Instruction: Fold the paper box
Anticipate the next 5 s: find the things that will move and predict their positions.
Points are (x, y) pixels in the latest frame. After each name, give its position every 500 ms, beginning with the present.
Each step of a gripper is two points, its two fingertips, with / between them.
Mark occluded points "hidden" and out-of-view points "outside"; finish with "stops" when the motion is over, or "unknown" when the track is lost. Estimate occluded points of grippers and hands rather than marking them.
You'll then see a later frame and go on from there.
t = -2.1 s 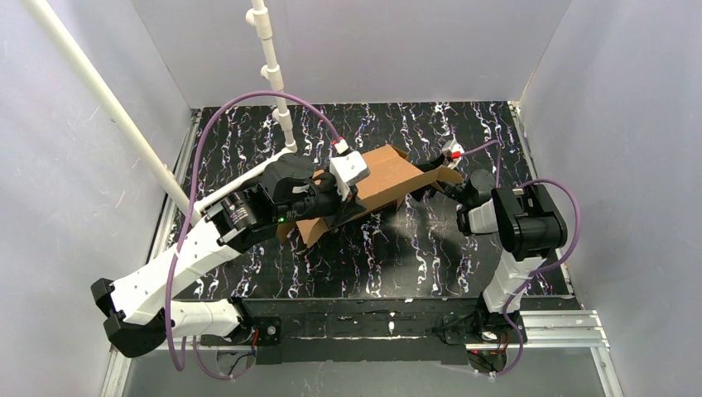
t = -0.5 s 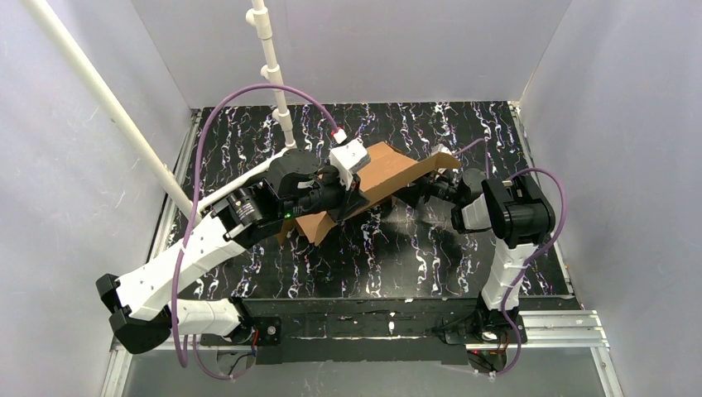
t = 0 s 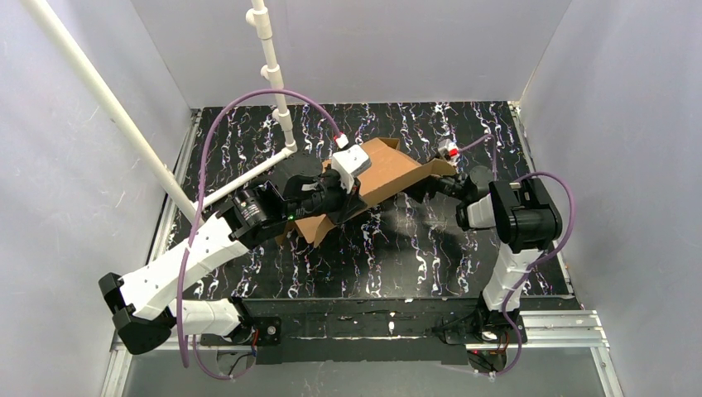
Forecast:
robot's right gripper: (398, 185)/(405, 172) (413, 150)/(425, 135) (398, 171)/(405, 155) (392, 177)/(394, 168) (388, 173)/(392, 161) (387, 172)/(391, 164) (381, 170)/(385, 162) (377, 167)/(384, 156) (373, 169)/(380, 155) (369, 165)/(374, 157) (367, 165)/(372, 156)

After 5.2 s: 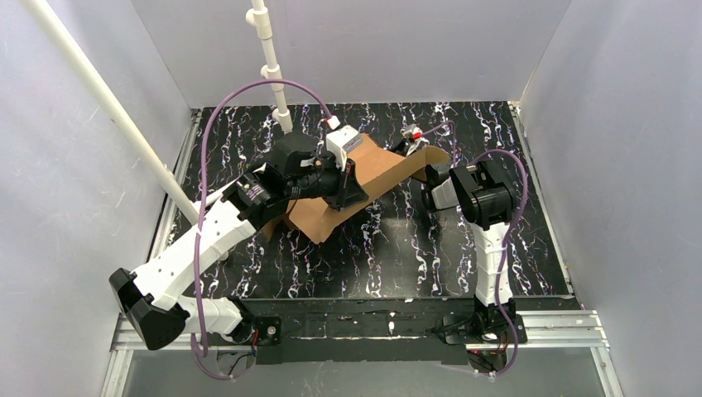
brown cardboard box: (353, 186) (351, 186) (347, 184) (358, 224) (367, 236) (371, 243) (370, 242) (369, 242) (364, 242) stops
robot's left gripper: (369, 196)/(369, 196) (370, 193)/(370, 193) (360, 179)/(360, 179) (346, 188)/(346, 188) (355, 197)/(355, 197) (356, 200)/(356, 200) (354, 204)/(354, 204) (357, 205)/(357, 205) (354, 204)/(355, 204) (349, 207)/(349, 207) (338, 205)/(350, 210)
robot's right gripper: (366, 164)/(372, 156) (368, 162)/(369, 161) (381, 161)/(381, 160) (414, 212)/(414, 212) (420, 226)/(424, 222) (416, 232)/(423, 223) (415, 225)/(422, 216) (416, 221)/(420, 215) (413, 222)/(419, 213) (409, 224)/(414, 216) (409, 220)/(410, 218)

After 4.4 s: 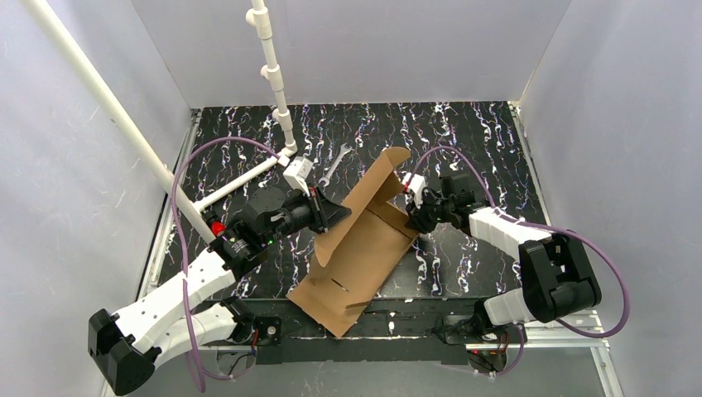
brown cardboard box: (354, 243) (360, 244) (367, 241) (371, 238) (371, 238) (371, 238) (374, 231) (372, 228) (370, 225) stops
robot's left gripper: (350, 209)/(350, 209) (330, 203)/(348, 212) (310, 226)/(329, 246) (314, 233)/(331, 259) (339, 248)/(354, 284) (346, 234)/(359, 246) (344, 226)/(344, 226) (346, 224)/(346, 224) (353, 221)/(353, 221) (350, 223)/(350, 223) (345, 222)/(345, 222)
robot's right gripper: (406, 225)/(409, 219) (411, 219)/(412, 218) (419, 217)/(420, 215) (421, 216)/(422, 215) (420, 216)/(421, 215) (420, 216)/(421, 215) (421, 214)/(422, 213) (422, 212)/(423, 211) (419, 211)/(422, 207) (414, 208)/(418, 202) (416, 206)/(417, 204)

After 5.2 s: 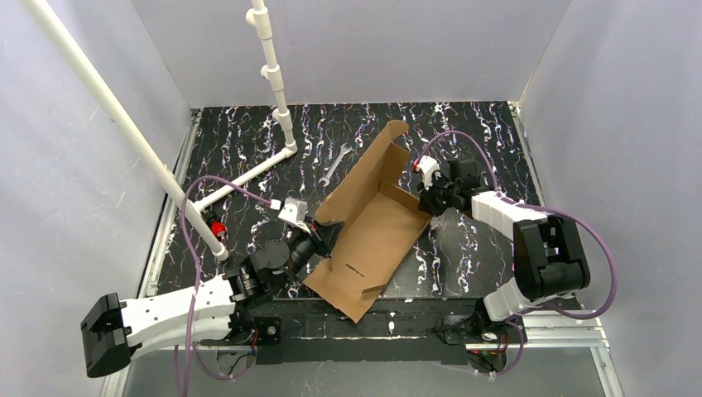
brown cardboard box: (366, 222) (371, 223) (369, 221) (374, 226) (375, 222) (379, 213) (389, 196) (389, 198) (389, 199) (386, 196) (379, 191)
robot's left gripper: (345, 222)/(345, 222) (353, 223)/(353, 223) (357, 220)/(357, 220) (349, 219)/(349, 219) (359, 222)/(359, 222) (355, 211)/(355, 211) (331, 183)/(358, 195) (308, 232)/(331, 232) (329, 224)/(340, 225) (316, 196)/(336, 197) (324, 184)/(332, 182)
robot's right gripper: (418, 207)/(420, 206) (421, 215)/(427, 207) (414, 205)/(419, 199) (416, 204)/(417, 202) (409, 205)/(418, 195) (418, 196)/(418, 195) (443, 193)/(443, 193) (445, 199)/(447, 199) stops

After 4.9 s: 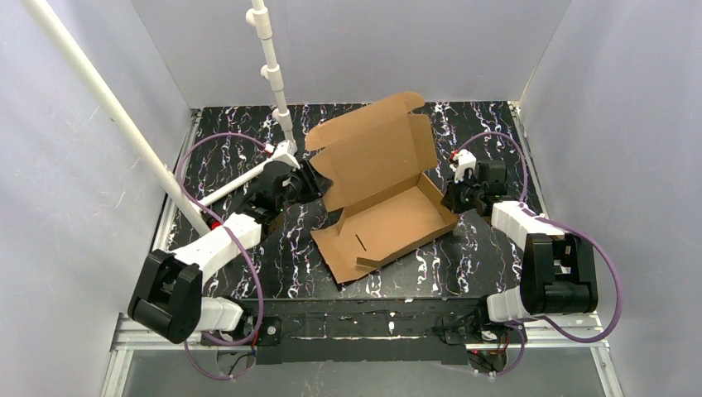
robot's left gripper: (324, 184)/(332, 182) (313, 188)/(319, 187) (319, 231)/(319, 231) (335, 220)/(335, 220) (335, 217)/(335, 217) (353, 212)/(353, 212) (350, 228)/(350, 228) (329, 270)/(338, 270) (317, 267)/(332, 263) (332, 248)/(332, 248) (349, 235)/(349, 235)

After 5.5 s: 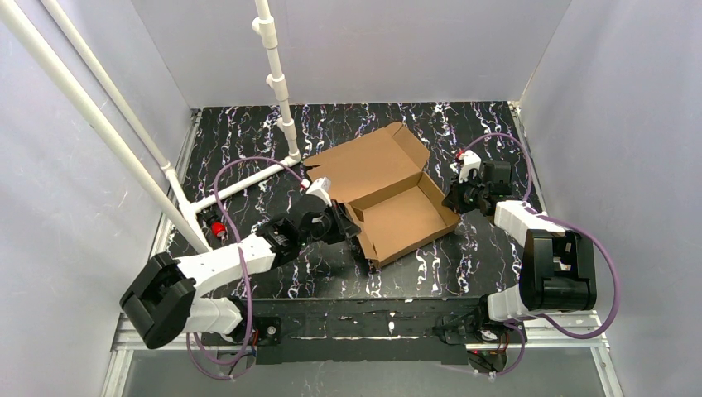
robot's left gripper: (360, 230)/(360, 230) (353, 236)/(359, 235) (348, 236)/(359, 232) (345, 237)/(355, 232) (344, 233)/(351, 229) (345, 232)/(348, 230) (347, 230)/(347, 230) (345, 235)/(346, 235) (345, 242)/(352, 238) (348, 240)/(358, 233) (352, 235)/(366, 226)

